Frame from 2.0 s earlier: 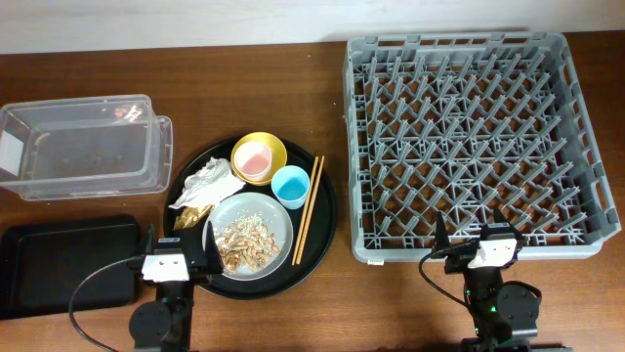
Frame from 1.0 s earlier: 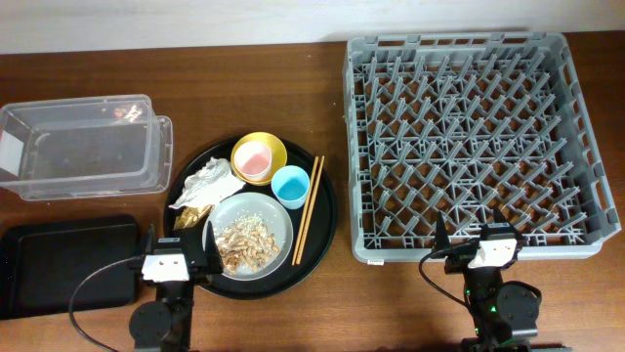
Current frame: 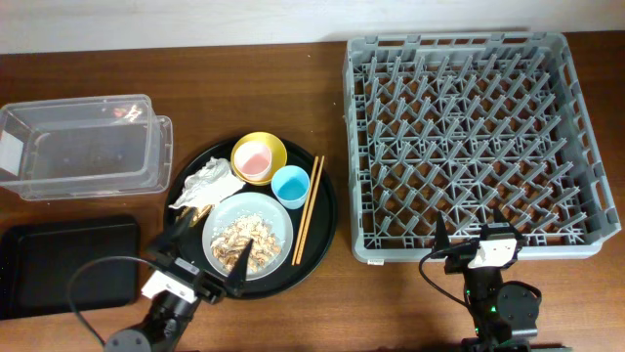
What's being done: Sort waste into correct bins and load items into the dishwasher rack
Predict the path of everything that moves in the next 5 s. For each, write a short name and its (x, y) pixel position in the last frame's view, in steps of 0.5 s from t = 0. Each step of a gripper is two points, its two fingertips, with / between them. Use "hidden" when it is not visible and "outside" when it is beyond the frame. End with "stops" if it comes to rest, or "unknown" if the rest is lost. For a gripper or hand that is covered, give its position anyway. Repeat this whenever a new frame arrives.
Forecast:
large white napkin: (208, 187) (208, 187) (208, 187) (208, 187) (206, 182) (185, 170) (107, 162) (102, 157) stops
small crumpled white tissue: (205, 178) (205, 178) (205, 178) (205, 178) (205, 178) (205, 178) (205, 178) (205, 178) (205, 178) (175, 171) (145, 164)
robot's left gripper: (191, 207)/(247, 237) (179, 199)/(229, 201) (187, 174)/(221, 173) (206, 181)/(228, 184) (210, 172)/(210, 172) (150, 121)/(150, 121) (52, 127)/(75, 110) (154, 193)/(168, 184) (191, 171)/(210, 169) (192, 167)/(216, 169) (196, 146)/(196, 146)

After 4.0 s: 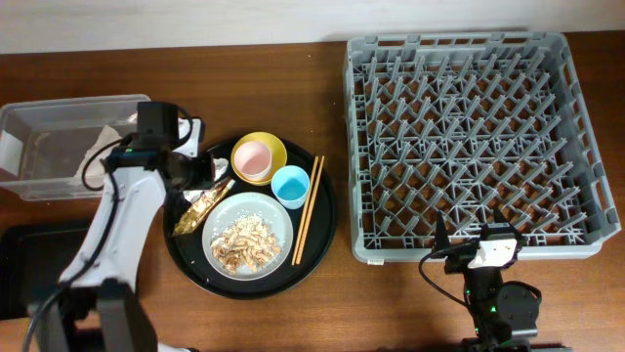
small crumpled white tissue: (205, 178) (175, 171) (145, 164) (114, 156) hidden (109, 155) stops
gold foil wrapper: (202, 207) (203, 208) (203, 209) (204, 209) (204, 209) (204, 206) (193, 189) (147, 157) (121, 139) stops
robot's left gripper: (191, 171)/(210, 169) (192, 167)/(216, 169) (196, 146)/(196, 146) (75, 140)/(107, 112) (190, 162)/(220, 162) (199, 187)/(227, 187) (199, 134)/(199, 134) (48, 123)/(73, 92) (78, 191)/(113, 144) (88, 210)/(123, 162) (126, 208)/(173, 181)

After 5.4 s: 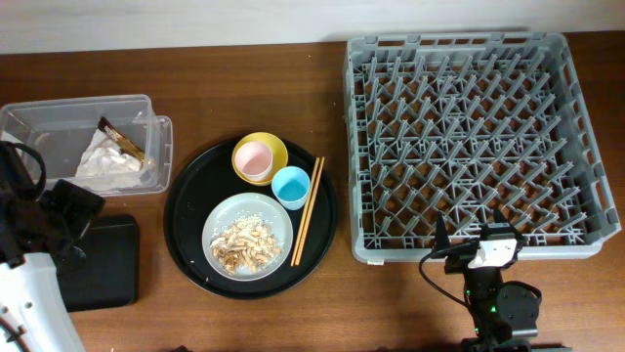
blue cup: (290, 187) (290, 187) (290, 187) (290, 187) (290, 187) hidden (407, 106) (456, 121) (473, 125) (466, 126) (472, 136)
robot's right gripper: (440, 213)/(493, 209) (393, 256)/(408, 229) (391, 180)/(425, 164) (263, 172)/(287, 153) (260, 193)/(279, 181) (274, 197)/(280, 194) (394, 92)/(395, 92) (485, 104)/(485, 104) (492, 135)/(492, 135) (493, 107)/(493, 108) (511, 128)/(511, 131)

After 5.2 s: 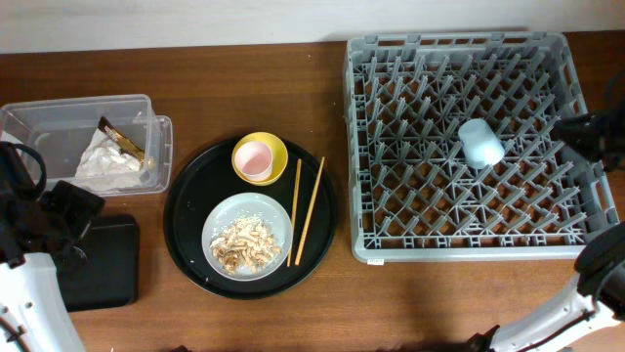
pink cup: (253, 159) (253, 159) (253, 159) (253, 159) (253, 159) (253, 159) (253, 159) (253, 159) hidden (335, 78) (397, 79)
robot's right gripper: (558, 121)/(559, 128) (454, 92)/(454, 92) (485, 121)/(485, 121) (477, 121)/(477, 121) (508, 122)/(510, 123) (263, 123)/(291, 109) (233, 162)/(254, 148) (229, 152)/(250, 138) (229, 174)/(246, 162) (254, 121)/(254, 121) (445, 69)/(445, 70)

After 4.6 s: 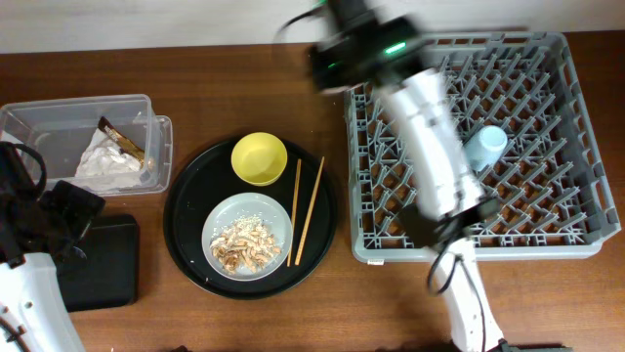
pink cup: (335, 78) (412, 79) (467, 95) (473, 102) (474, 102) (475, 102) (475, 102) hidden hidden hidden hidden
yellow bowl: (259, 158) (259, 158) (259, 158) (259, 158) (259, 158) (318, 140) (392, 118) (418, 129) (433, 149) (442, 161) (442, 160)
robot's right gripper: (323, 70)/(323, 70) (456, 70)/(456, 71) (499, 80)/(499, 87) (337, 81)/(372, 74) (225, 171)/(244, 159) (239, 154)/(239, 154) (413, 79)/(413, 79) (438, 119)/(438, 119) (494, 119)/(496, 121) (448, 147)/(449, 147) (458, 146)/(458, 146)

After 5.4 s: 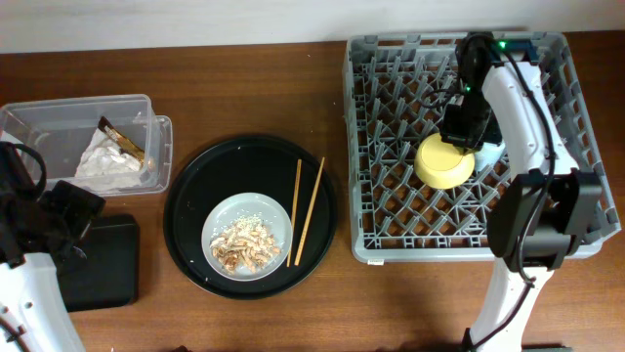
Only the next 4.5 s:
wooden chopstick: (310, 211) (310, 211) (310, 211) (310, 212) (323, 197) (386, 121) (370, 131) (370, 138) stops
wooden chopstick: (294, 213) (294, 213) (294, 213) (294, 213) (294, 213) (294, 213) (294, 213) (294, 213) (336, 154) (359, 135)
robot's right gripper: (465, 152)/(465, 153) (458, 150)/(458, 150) (410, 121)/(443, 129) (298, 191)/(318, 194) (316, 199)/(316, 199) (382, 103)/(383, 103) (332, 121)/(355, 124) (296, 176)/(310, 178) (298, 187)/(299, 187) (376, 99)/(377, 99)

